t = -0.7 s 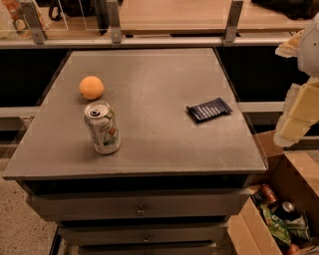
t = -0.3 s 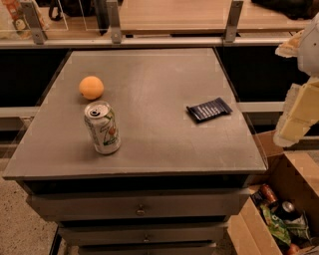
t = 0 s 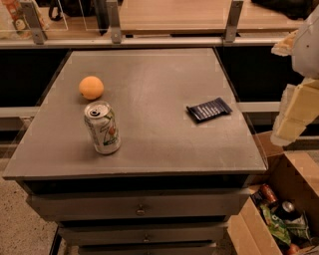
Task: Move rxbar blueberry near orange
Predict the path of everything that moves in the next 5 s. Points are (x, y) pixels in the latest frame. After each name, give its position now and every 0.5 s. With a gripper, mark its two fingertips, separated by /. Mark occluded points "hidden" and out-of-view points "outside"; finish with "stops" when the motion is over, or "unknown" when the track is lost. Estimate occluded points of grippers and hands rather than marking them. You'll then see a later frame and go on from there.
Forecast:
blue rxbar snack bar: (209, 110) (209, 110) (209, 110) (209, 110) (209, 110) (209, 110) (209, 110) (209, 110) (211, 114) (211, 114) (205, 105)
robot gripper with yellow fingers: (277, 142)/(273, 51) (267, 140)/(247, 53) (256, 137)/(226, 59) (246, 135)/(210, 66) (237, 132)/(200, 73) (233, 131)/(198, 76) (228, 130)/(196, 78) (223, 127)/(195, 84) (219, 126)/(200, 95) (214, 122)/(204, 99) (207, 112)/(198, 91)

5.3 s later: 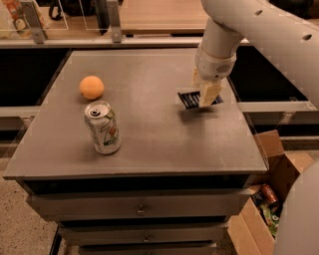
blue rxbar snack bar: (200, 99) (187, 89) (172, 81) (151, 86) (129, 99) (128, 97) (128, 92) (124, 85) (119, 77) (120, 79) (122, 82)
robot gripper with yellow fingers: (203, 106)/(194, 86) (190, 96)/(181, 76) (174, 89)/(166, 69) (154, 93)/(145, 73) (131, 106)/(123, 86) (130, 104)/(122, 85) (130, 100)/(122, 80) (126, 92)/(118, 73) (122, 85)/(115, 66) (123, 87)/(116, 68) (124, 90)/(117, 71)

